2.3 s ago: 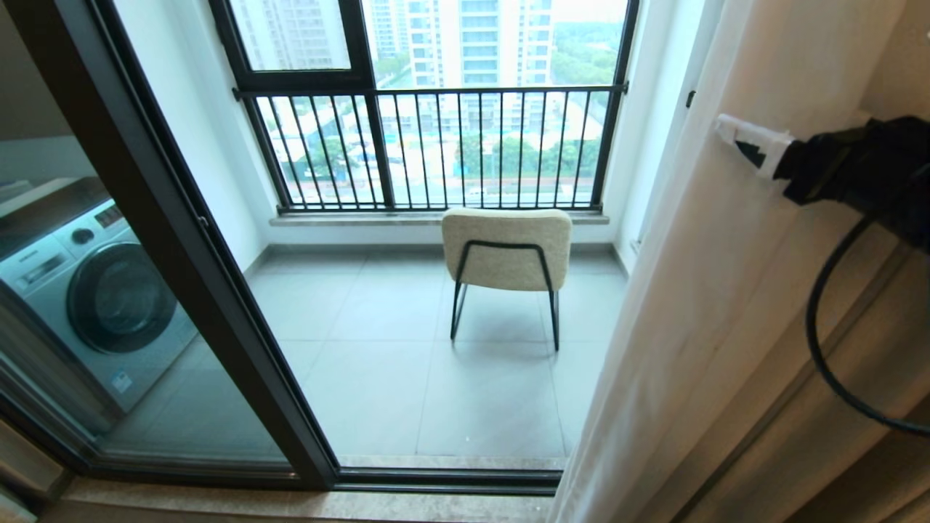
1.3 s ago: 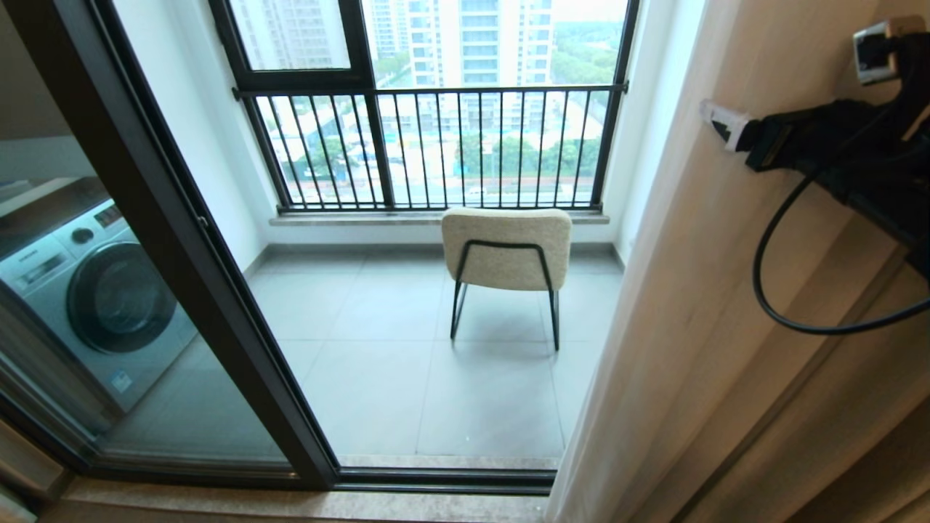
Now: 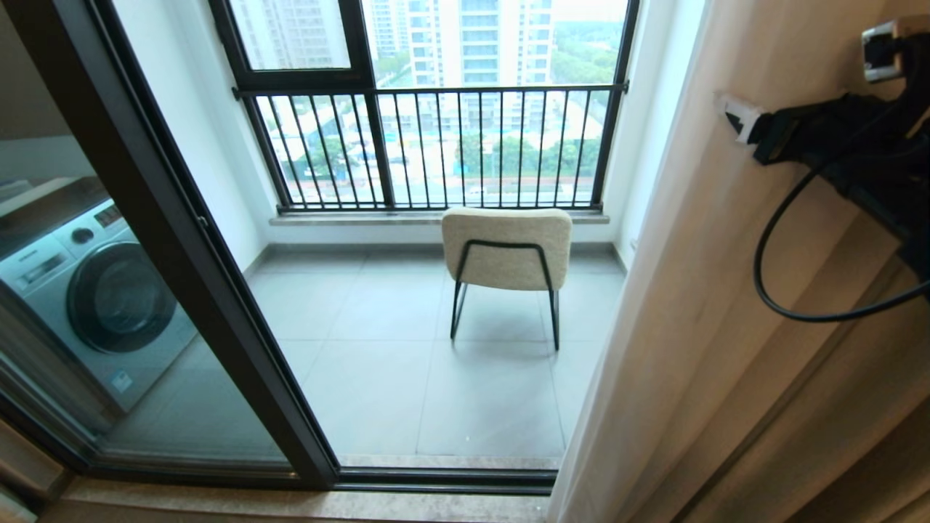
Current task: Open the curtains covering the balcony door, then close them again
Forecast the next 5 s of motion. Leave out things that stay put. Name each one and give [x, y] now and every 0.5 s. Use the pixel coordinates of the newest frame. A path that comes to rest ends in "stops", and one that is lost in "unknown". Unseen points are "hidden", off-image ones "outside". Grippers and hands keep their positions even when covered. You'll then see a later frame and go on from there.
white sheer curtain: [708, 261] [720, 264] [728, 264] [736, 264] [739, 264] [740, 264] [743, 264] [747, 263] [756, 262] [773, 263] [786, 270]
robot's right gripper: [769, 102] [779, 95] [797, 84] [833, 54] [849, 45] [861, 27] [863, 22] [854, 30] [846, 35] stops

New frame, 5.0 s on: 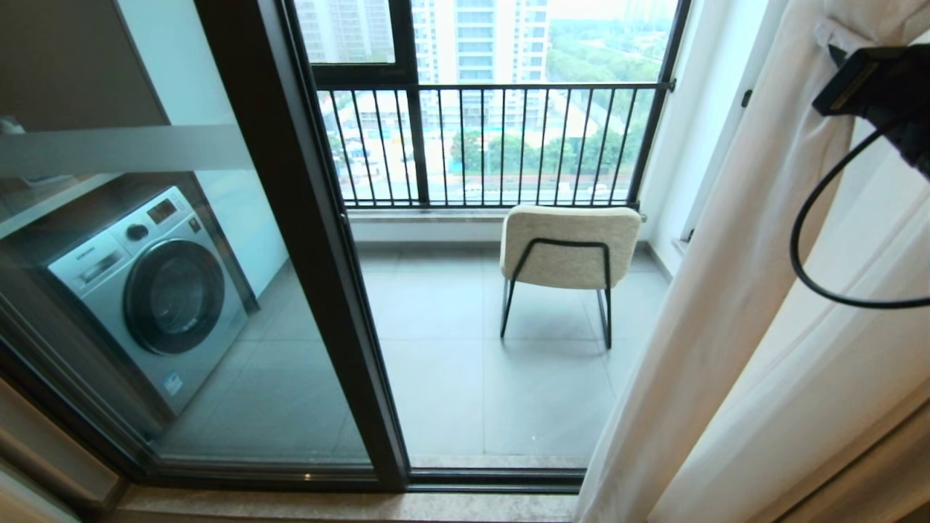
robot's right gripper: [841, 37] [840, 25] [831, 14] [823, 10] [827, 6] [830, 4] [830, 4] [827, 6] [826, 8] [831, 6] [835, 5]

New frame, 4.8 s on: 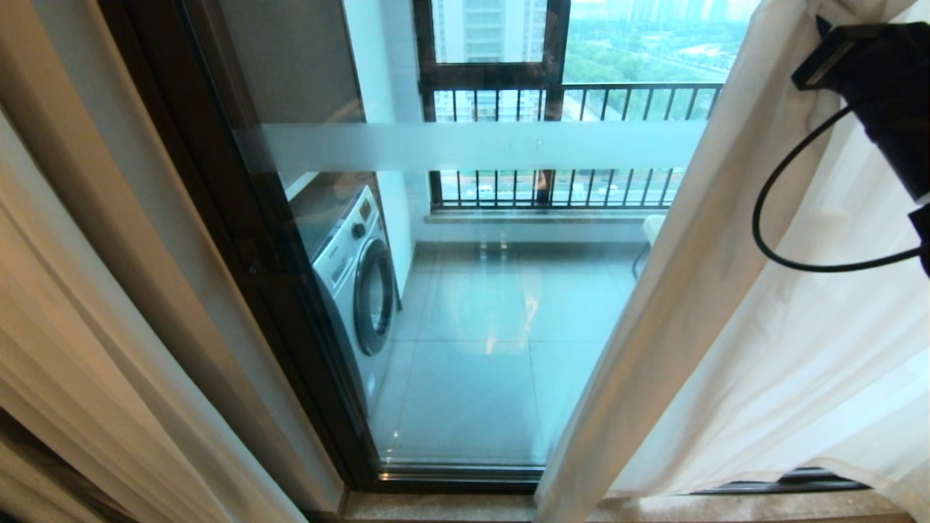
white sheer curtain: [775, 285] [774, 284] [767, 267] [734, 259] [715, 255] [727, 261] [744, 269] [765, 273] [786, 278] [786, 277] [789, 286]
robot's right gripper: [831, 7] outside outside outside [542, 4] [592, 8] [682, 26] [718, 58] [749, 75] [762, 57] [785, 54]

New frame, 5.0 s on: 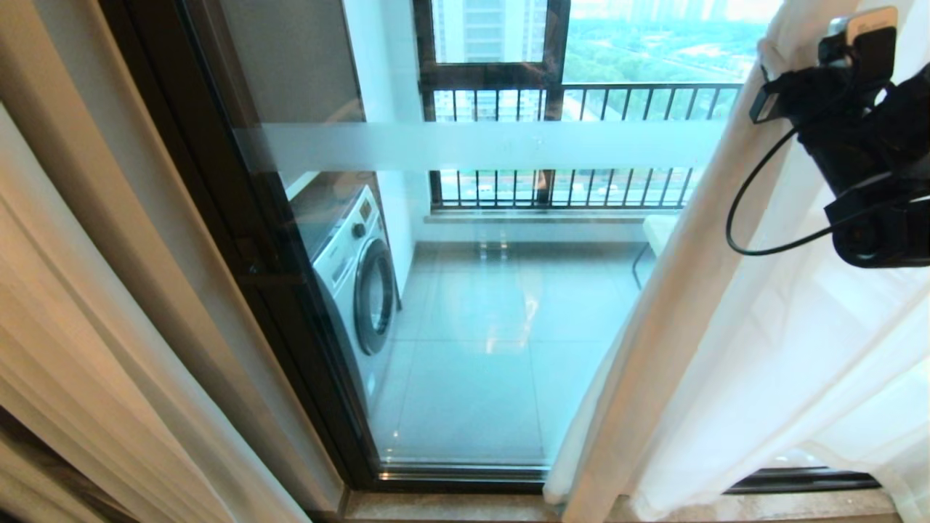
white sheer curtain: [789, 286] [799, 290] [809, 298] [816, 313] [823, 328] [832, 325] stops
robot's right gripper: [785, 54] [791, 51] [796, 72] [830, 100] [866, 129] [895, 181] [907, 267] [910, 336] [903, 373] outside outside

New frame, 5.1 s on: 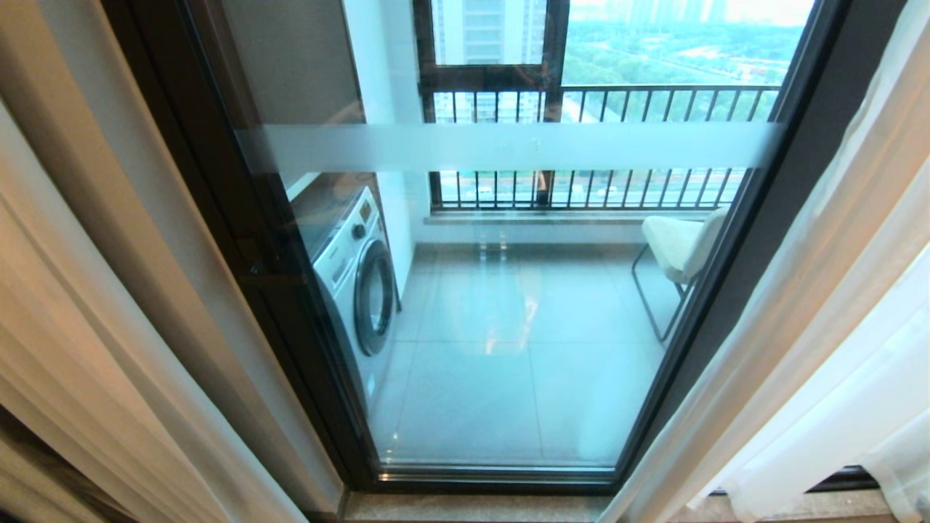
white sheer curtain: [830, 324] [830, 323] [831, 323] [831, 323] [831, 323] [831, 323] [831, 323] [828, 322] [827, 327] [834, 348] [833, 341]

